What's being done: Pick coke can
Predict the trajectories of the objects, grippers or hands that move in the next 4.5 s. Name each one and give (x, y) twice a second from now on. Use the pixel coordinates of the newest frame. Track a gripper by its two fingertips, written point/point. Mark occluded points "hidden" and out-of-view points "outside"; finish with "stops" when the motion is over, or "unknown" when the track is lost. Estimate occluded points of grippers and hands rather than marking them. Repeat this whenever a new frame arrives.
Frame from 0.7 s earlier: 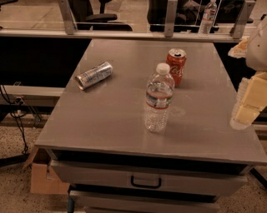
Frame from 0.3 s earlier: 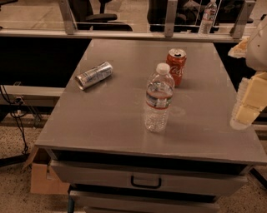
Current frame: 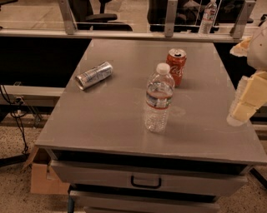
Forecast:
red coke can: (176, 68) (176, 68) (176, 68) (176, 68) (176, 68) (176, 68) (176, 68) (176, 68) (175, 62) (174, 57)
robot gripper: (233, 122)/(231, 52) (227, 107)/(243, 49) (221, 99)/(245, 49) (216, 94)/(243, 49) (206, 88)/(235, 50) (193, 82)/(222, 51) (181, 77)/(210, 52) (172, 72)/(188, 55) (167, 64)/(175, 53) (164, 58)/(170, 50)

